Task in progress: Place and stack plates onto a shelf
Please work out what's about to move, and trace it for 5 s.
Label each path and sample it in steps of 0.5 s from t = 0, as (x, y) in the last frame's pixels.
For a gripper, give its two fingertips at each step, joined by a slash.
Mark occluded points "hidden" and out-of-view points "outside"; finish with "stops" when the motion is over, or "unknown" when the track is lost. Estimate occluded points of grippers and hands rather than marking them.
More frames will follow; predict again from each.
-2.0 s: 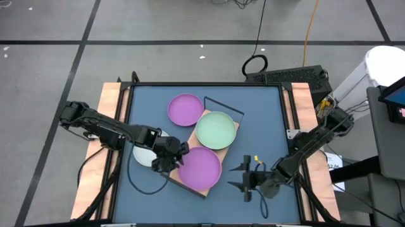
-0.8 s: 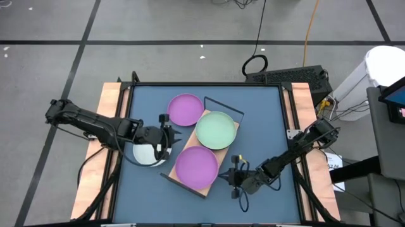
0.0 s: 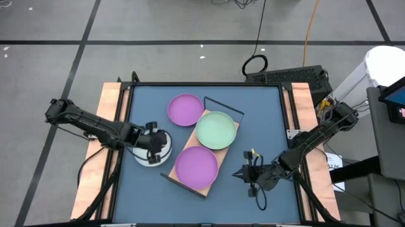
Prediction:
white plate: (152, 147) (152, 147) (152, 147) (152, 147) (153, 147) (154, 145) (158, 137) (170, 127) (195, 133) (201, 147) (205, 158)
robot's left gripper: (164, 141)/(165, 146) (154, 164)/(154, 169) (148, 164)/(149, 169) (146, 162)/(146, 166) (147, 166)/(147, 167) (148, 165)/(148, 165) (153, 159)/(153, 159) (163, 148)/(163, 148) (180, 152)/(180, 152) (183, 165)/(183, 165) (185, 170)/(184, 170)
robot's right gripper: (232, 175)/(232, 175) (234, 173)/(234, 173) (234, 174)/(234, 174) (234, 174)/(234, 174) (233, 174)/(233, 174) (231, 176)/(231, 176) (230, 171)/(230, 171) (224, 152)/(224, 152) (226, 147)/(226, 145) (230, 160)/(227, 152) (228, 166)/(225, 159)

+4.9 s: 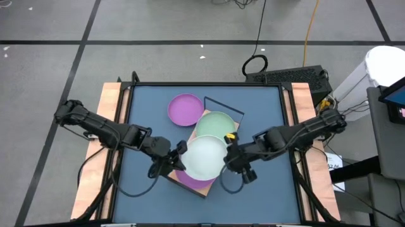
white plate: (205, 158) (205, 158) (206, 156) (207, 149) (210, 143) (211, 139) (212, 134) (212, 130) (215, 130) stops
robot's left gripper: (185, 170)/(184, 170) (186, 170)/(186, 170) (196, 164)/(193, 168) (202, 145)/(199, 157) (188, 122)/(189, 135) (178, 103)/(182, 113) (175, 103)/(180, 114) stops
robot's right gripper: (229, 167)/(226, 159) (227, 165)/(224, 161) (227, 168)/(227, 168) (224, 163)/(224, 163) (225, 159)/(225, 159) (224, 155)/(224, 155) (226, 148)/(226, 147) (224, 144)/(224, 144) (226, 143)/(226, 143) (226, 144)/(225, 143) (227, 147)/(225, 143)

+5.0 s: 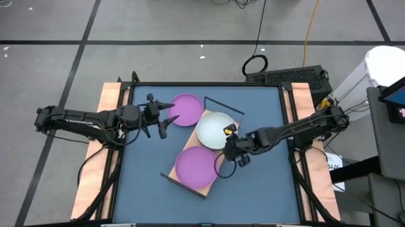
robot's left gripper: (175, 105)/(179, 116) (175, 106)/(179, 116) (175, 106)/(179, 116) (175, 106)/(179, 117) (175, 106)/(179, 117) (175, 107)/(179, 117) (173, 109)/(177, 119) (173, 113)/(174, 123) (174, 116)/(173, 125) (173, 118)/(171, 126) (172, 116)/(170, 122)
robot's right gripper: (227, 147)/(225, 143) (221, 146)/(221, 144) (219, 140)/(219, 140) (220, 139)/(220, 139) (222, 139)/(222, 139) (222, 139)/(222, 139) (223, 137)/(223, 137) (231, 137)/(231, 137) (232, 143)/(232, 143) stops

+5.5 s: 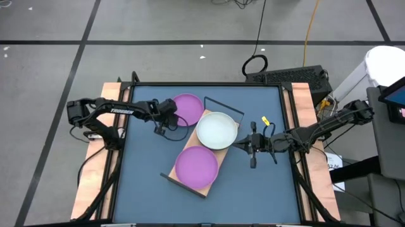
purple plate: (185, 110) (183, 107) (180, 103) (181, 112) (186, 128) (190, 146) (192, 153) (192, 161) (194, 164) (194, 166) (194, 167)
robot's left gripper: (172, 118)/(171, 121) (172, 120)/(172, 121) (172, 119)/(172, 120) (169, 125)/(169, 126) (171, 140)/(170, 141) (170, 157)/(170, 158) (173, 158)/(172, 158) (171, 163)/(171, 163) (173, 166)/(173, 166) stops

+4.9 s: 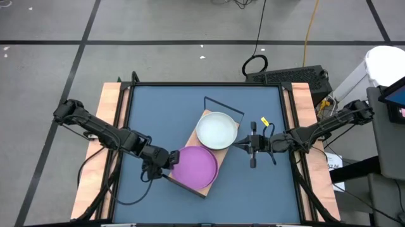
robot's left gripper: (173, 168)/(172, 168) (174, 169)/(173, 169) (179, 168)/(175, 170) (177, 170)/(173, 173) (179, 154)/(177, 160) (174, 138)/(175, 143) (172, 134)/(173, 140) (172, 133)/(173, 139) (173, 131)/(174, 137) (167, 130)/(167, 130) (168, 133)/(168, 133)
robot's right gripper: (232, 144)/(232, 144) (232, 144)/(232, 144) (232, 144)/(232, 144) (232, 144)/(232, 144) (229, 150)/(229, 150) (225, 167)/(225, 167) (221, 171)/(221, 171) (219, 170)/(219, 170) (228, 163)/(228, 163) (241, 148)/(241, 148) (244, 151)/(244, 151)

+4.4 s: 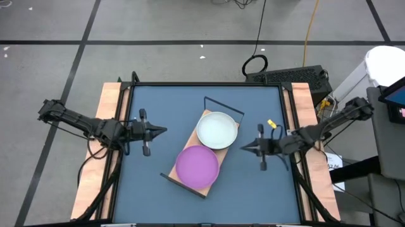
robot's left gripper: (168, 129)/(168, 130) (168, 132)/(168, 132) (168, 136)/(168, 136) (167, 138)/(167, 138) (165, 138)/(165, 138) (163, 136)/(163, 136) (163, 136)/(163, 136) (163, 136)/(163, 136) (163, 134)/(163, 134) (162, 137)/(162, 137) (158, 131)/(158, 131)
robot's right gripper: (239, 148)/(239, 148) (243, 151)/(243, 151) (246, 147)/(246, 147) (248, 149)/(248, 149) (249, 148)/(249, 148) (252, 147)/(252, 147) (254, 140)/(254, 140) (254, 141)/(254, 141) (254, 137)/(254, 137) (255, 135)/(255, 135) (255, 134)/(255, 134)

